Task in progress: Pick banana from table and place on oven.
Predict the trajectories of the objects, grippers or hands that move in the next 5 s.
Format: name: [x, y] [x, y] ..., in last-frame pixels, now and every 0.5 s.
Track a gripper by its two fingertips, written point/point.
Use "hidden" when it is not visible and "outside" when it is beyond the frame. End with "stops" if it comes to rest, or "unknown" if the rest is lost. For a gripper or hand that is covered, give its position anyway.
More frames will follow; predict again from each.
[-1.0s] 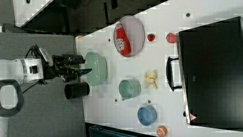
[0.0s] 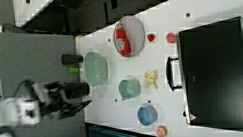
yellow plush peeled banana: [151, 79] [151, 79] [151, 79] [149, 78] [145, 77] [135, 77] [112, 78] [89, 79] [154, 73] [203, 89] [206, 84]
black robot gripper: [76, 86]/[92, 101] [106, 81]/[119, 95] [136, 77]/[146, 90] [143, 75]/[151, 85] [143, 75]/[149, 81] [134, 75]/[140, 79] [110, 76]/[119, 82] [87, 78]/[97, 84] [153, 70]/[163, 79] [202, 86]/[211, 97] [167, 80]/[178, 93]

